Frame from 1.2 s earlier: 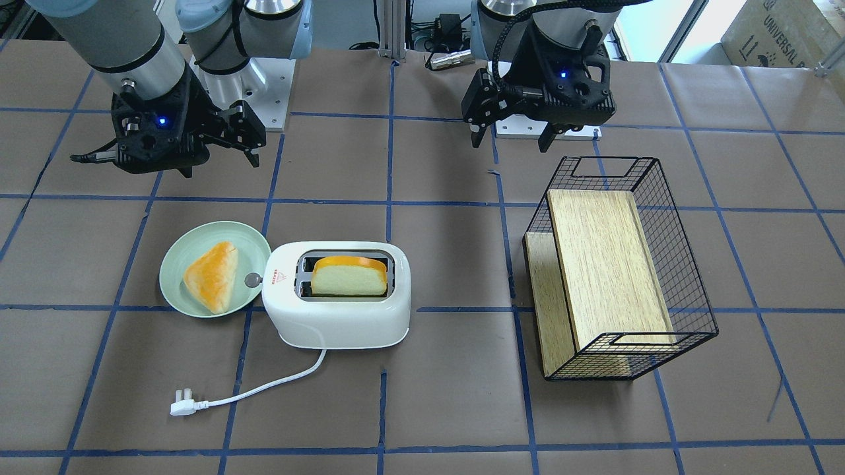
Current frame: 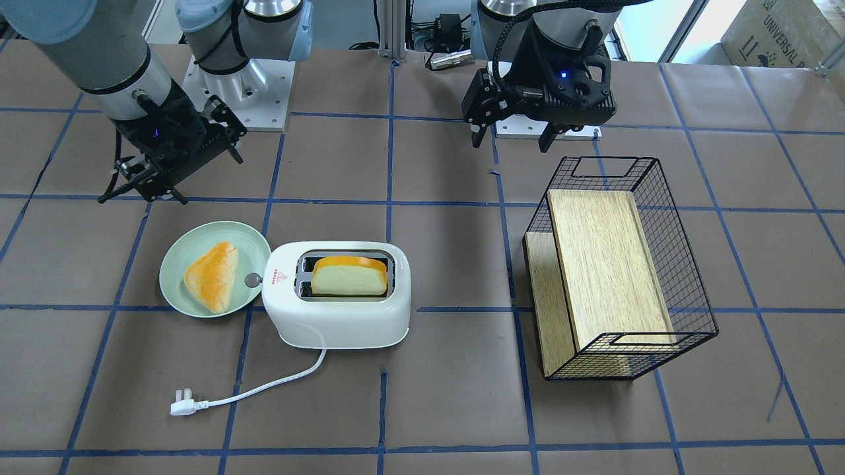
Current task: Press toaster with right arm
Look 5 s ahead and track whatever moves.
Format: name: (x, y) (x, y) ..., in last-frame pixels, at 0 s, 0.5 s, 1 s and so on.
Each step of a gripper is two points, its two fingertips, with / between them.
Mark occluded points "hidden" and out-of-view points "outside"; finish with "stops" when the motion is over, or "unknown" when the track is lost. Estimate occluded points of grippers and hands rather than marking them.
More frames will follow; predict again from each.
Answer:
left gripper: (185, 202)/(240, 162) (202, 222)/(243, 183) (220, 242)/(246, 204) (237, 262)/(248, 225) (241, 275)/(253, 239) (245, 288)/(258, 252) (247, 296)/(260, 261) (247, 301)/(260, 265) (240, 286)/(259, 251) (218, 234)/(255, 201) (196, 188)/(250, 158)

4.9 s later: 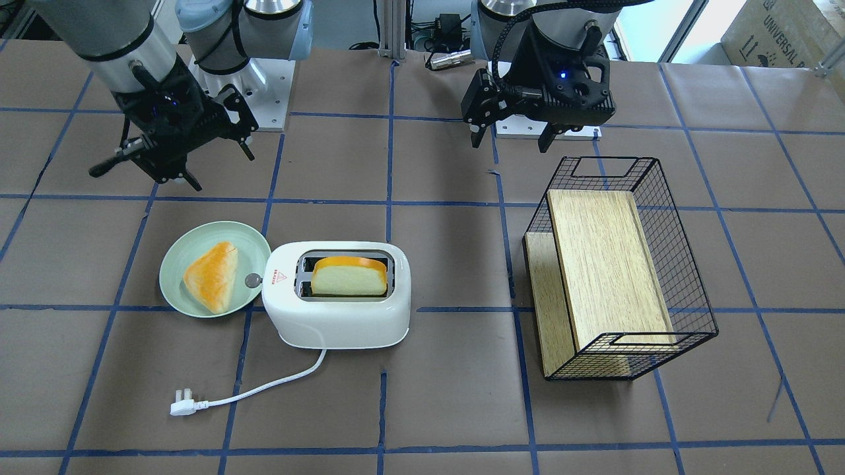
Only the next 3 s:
left gripper: (199, 189)/(252, 158) (175, 180)/(240, 156) (153, 173)/(228, 153) (151, 172)/(226, 153) (153, 170)/(226, 152) (157, 167)/(231, 149) (162, 164)/(235, 146)

